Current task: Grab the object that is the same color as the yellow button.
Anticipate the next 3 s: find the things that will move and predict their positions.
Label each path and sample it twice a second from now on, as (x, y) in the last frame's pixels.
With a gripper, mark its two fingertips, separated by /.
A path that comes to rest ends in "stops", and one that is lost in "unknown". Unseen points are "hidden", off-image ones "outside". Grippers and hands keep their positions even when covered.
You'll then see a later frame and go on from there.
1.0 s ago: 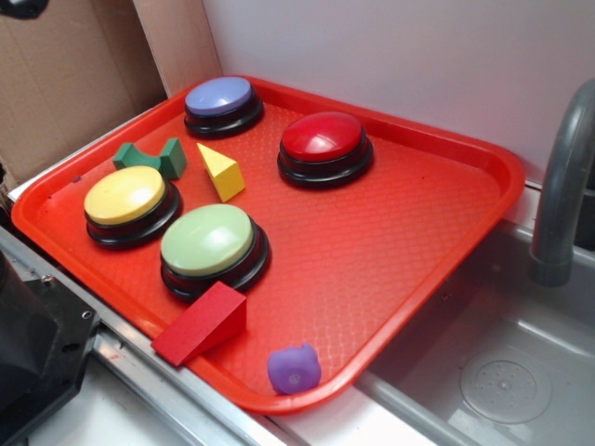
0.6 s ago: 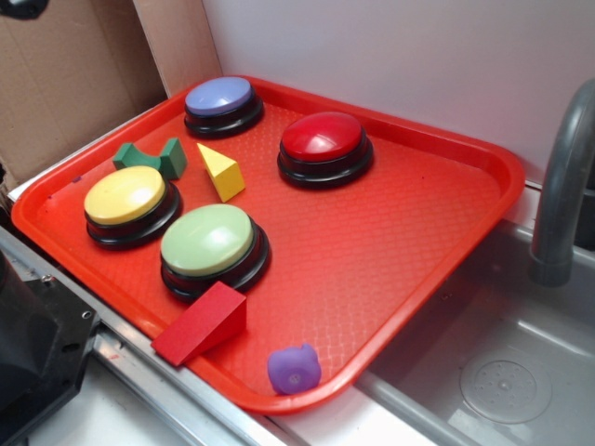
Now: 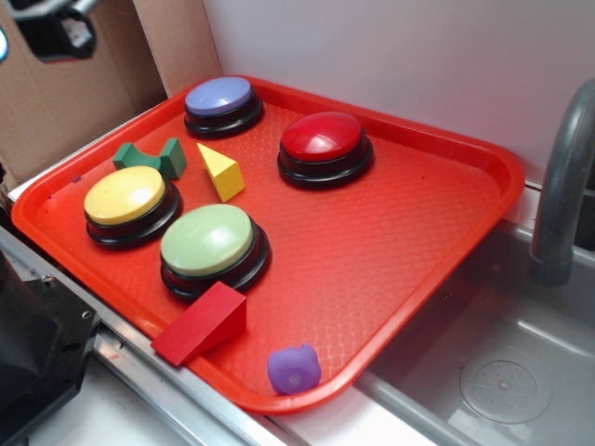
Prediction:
robot's right gripper: (4, 65)/(75, 60) (73, 112)/(148, 98) (124, 140)/(195, 120) (165, 151)/(227, 126) (190, 173)/(249, 151) (210, 182)/(266, 162) (215, 172)/(244, 160)

